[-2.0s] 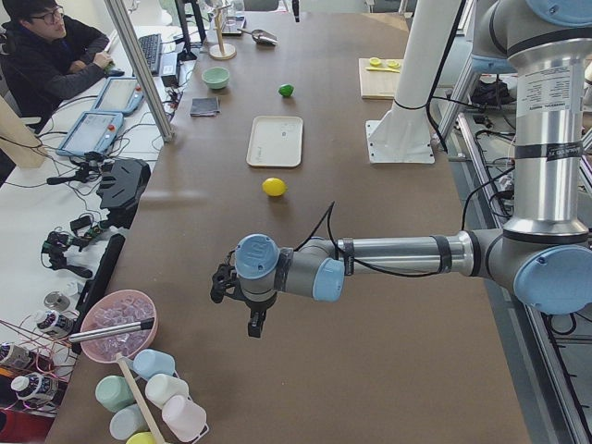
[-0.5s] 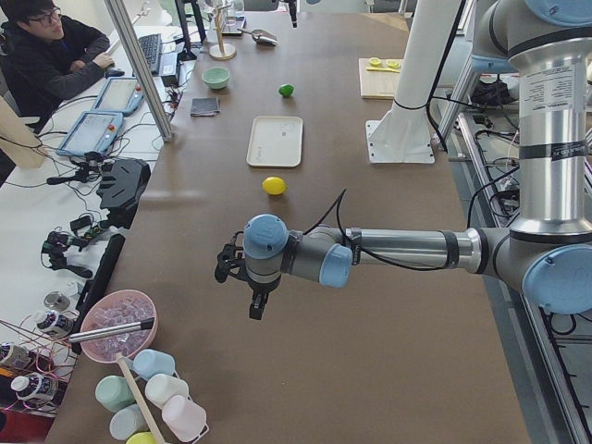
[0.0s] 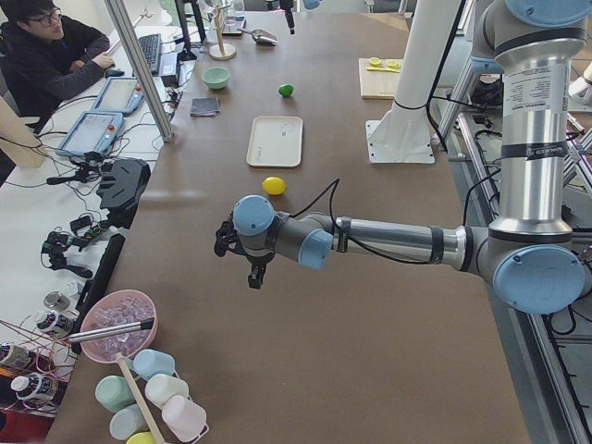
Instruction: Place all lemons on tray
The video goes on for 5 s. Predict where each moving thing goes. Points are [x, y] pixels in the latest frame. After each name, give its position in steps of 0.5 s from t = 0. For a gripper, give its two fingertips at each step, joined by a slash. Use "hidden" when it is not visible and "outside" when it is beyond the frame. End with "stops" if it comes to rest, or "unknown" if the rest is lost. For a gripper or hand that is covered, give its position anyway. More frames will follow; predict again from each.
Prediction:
yellow lemon: [274, 187] hidden hidden hidden hidden [272, 184] [270, 176] [270, 160] [271, 151] hidden hidden
robot's left gripper: [259, 282]/[267, 253] [263, 239]/[269, 214] [272, 210]/[277, 188] [272, 200]/[276, 178] [277, 197]/[279, 176] [280, 194]/[281, 175] [279, 185]/[279, 171] [277, 164]/[276, 151] [280, 155]/[279, 142] [273, 162]/[270, 142] [247, 194]/[247, 173]
robot's right gripper: [291, 36]/[289, 29] [286, 48]/[283, 41] [284, 60]/[282, 52] [285, 65]/[282, 58] [285, 66]/[283, 58] [285, 66]/[283, 58] [285, 66]/[283, 58] [286, 67]/[283, 59] [286, 67]/[283, 59] [284, 68]/[281, 60] [282, 75]/[280, 66]

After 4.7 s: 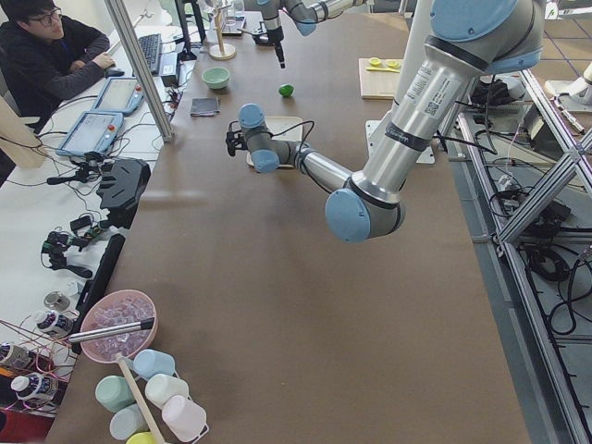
green lime: [286, 91] [286, 91] [286, 91] [286, 92] [287, 93] [286, 96] [280, 107] [278, 117] stops
robot's left gripper: [262, 170]/[260, 150] [240, 213]/[242, 193] [237, 228]/[240, 208] [237, 230]/[240, 209] [237, 229]/[240, 208] [238, 228]/[240, 207] [237, 227]/[240, 206] [237, 226]/[240, 205] [233, 228]/[236, 207] [213, 235]/[216, 211] [200, 273]/[206, 246]
robot's right gripper: [282, 69]/[280, 61] [283, 79]/[280, 70] [283, 93]/[281, 85] [286, 98]/[285, 89] [291, 98]/[290, 92] [288, 103]/[287, 97] [279, 117]/[279, 110] [278, 126]/[278, 116] [273, 120]/[274, 109] [252, 81]/[256, 73] [247, 46]/[253, 40]

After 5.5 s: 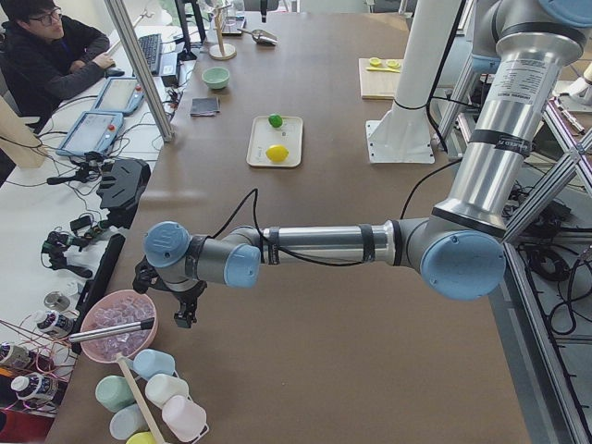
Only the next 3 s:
robot's left gripper: [193, 321]/[203, 289] [207, 354]/[215, 316] [234, 369]/[236, 329] [235, 369]/[236, 329] [234, 368]/[235, 328] [223, 361]/[226, 322] [217, 359]/[222, 320]
robot's right gripper: [263, 23]/[264, 17] [283, 7]/[281, 0] [286, 6]/outside stops

